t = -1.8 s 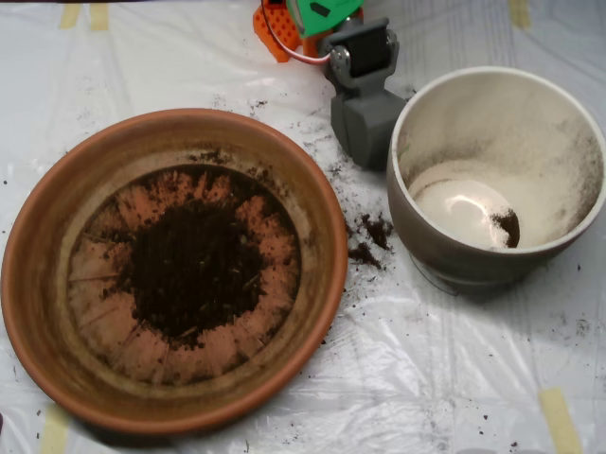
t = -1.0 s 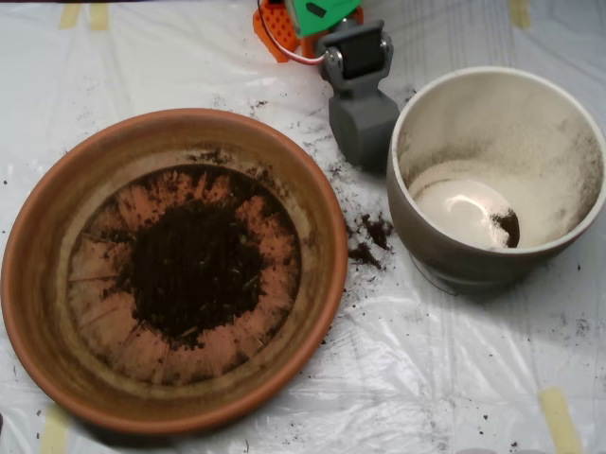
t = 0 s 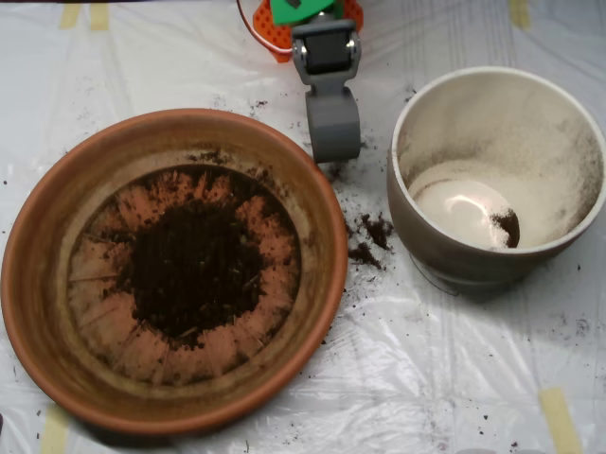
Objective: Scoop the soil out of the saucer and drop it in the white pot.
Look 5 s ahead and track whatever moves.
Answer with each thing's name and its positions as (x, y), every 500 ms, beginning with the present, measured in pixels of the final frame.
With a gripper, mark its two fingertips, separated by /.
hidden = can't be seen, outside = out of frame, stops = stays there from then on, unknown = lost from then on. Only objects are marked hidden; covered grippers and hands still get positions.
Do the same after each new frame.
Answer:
gripper: (336, 157)/(336, 157) (341, 152)/(343, 153) (319, 152)/(316, 153) (256, 175)/(235, 193) (215, 183)/(169, 212) (183, 215)/(118, 271) (182, 241)/(136, 290) (156, 253)/(151, 257) (146, 256)/(145, 257) (180, 242)/(179, 243) (173, 213)/(172, 214)

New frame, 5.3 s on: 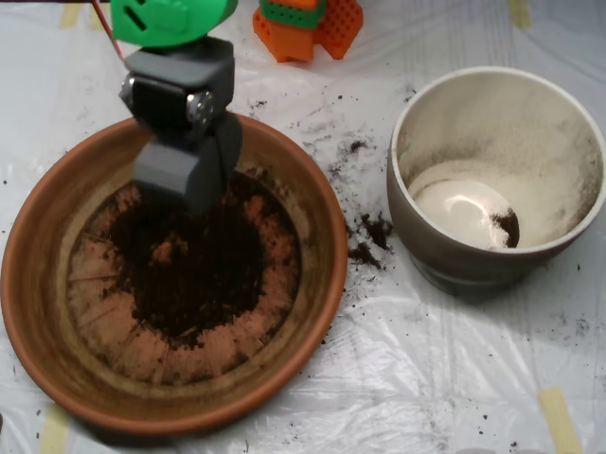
gripper: (192, 193)/(191, 193) (309, 170)/(309, 171) (438, 129)/(439, 129) (493, 117)/(528, 124) (489, 122)/(580, 143) (489, 121)/(581, 144) (429, 126)/(489, 155) (270, 168)/(247, 210) (201, 190)/(149, 236) (208, 214)/(161, 278) (171, 198)/(114, 248)

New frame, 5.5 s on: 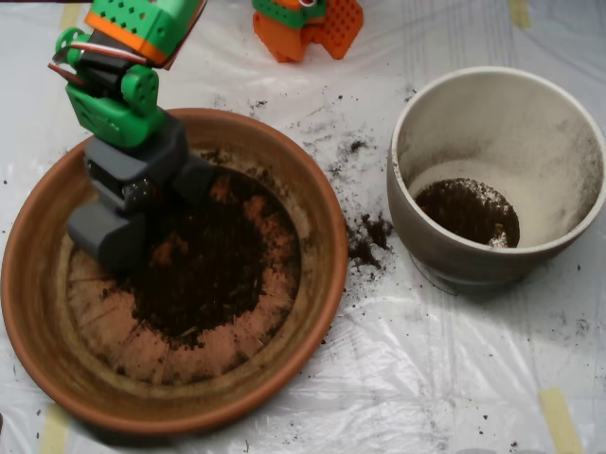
gripper: (162, 215)/(114, 253) (156, 216)/(153, 217) (195, 209)/(193, 211) (226, 186)/(224, 188) (427, 156)/(429, 157) (489, 122)/(558, 155) (486, 116)/(574, 147) (439, 138)/(484, 176) (323, 167)/(323, 205) (228, 200)/(183, 266) (223, 211)/(177, 296)

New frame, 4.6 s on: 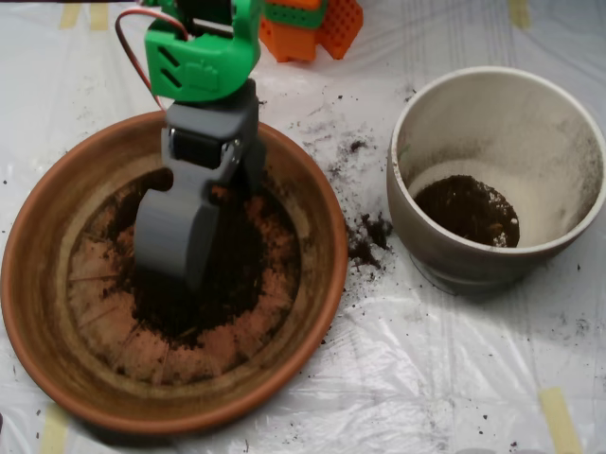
gripper: (224, 203)/(174, 276) (218, 214)/(170, 298) (208, 231)/(165, 315) (195, 260)/(172, 307) (195, 256)/(193, 258) (181, 240)/(180, 241) (266, 170)/(266, 171) (409, 117)/(410, 118) (468, 123)/(519, 143) (477, 108)/(578, 141) (397, 143)/(427, 189)

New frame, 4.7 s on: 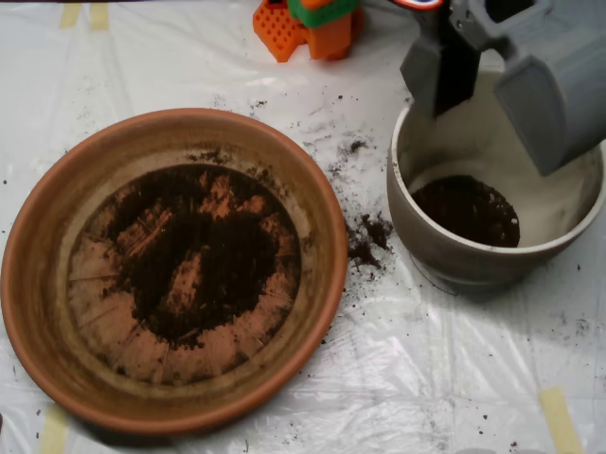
gripper: (473, 113)/(561, 150) (326, 166)/(327, 213) (240, 199)/(216, 257) (237, 223)/(224, 288) (244, 236)/(239, 314) (243, 246)/(242, 252) (239, 223)/(239, 225) (299, 162)/(300, 163) (463, 121)/(465, 122) (497, 128)/(577, 163) (485, 118)/(585, 167)

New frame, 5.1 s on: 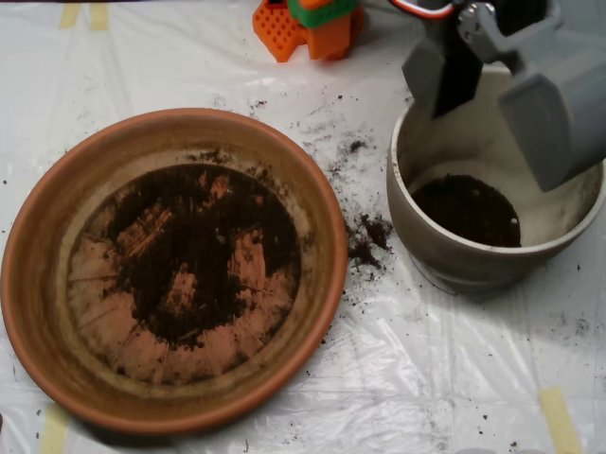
gripper: (471, 118)/(560, 167) (291, 147)/(298, 211) (227, 200)/(221, 279) (215, 224)/(210, 311) (210, 237)/(210, 317) (207, 241)/(206, 284) (196, 231)/(196, 232) (239, 195)/(239, 196) (317, 152)/(317, 153) (460, 137)/(460, 137) (487, 120)/(578, 157)

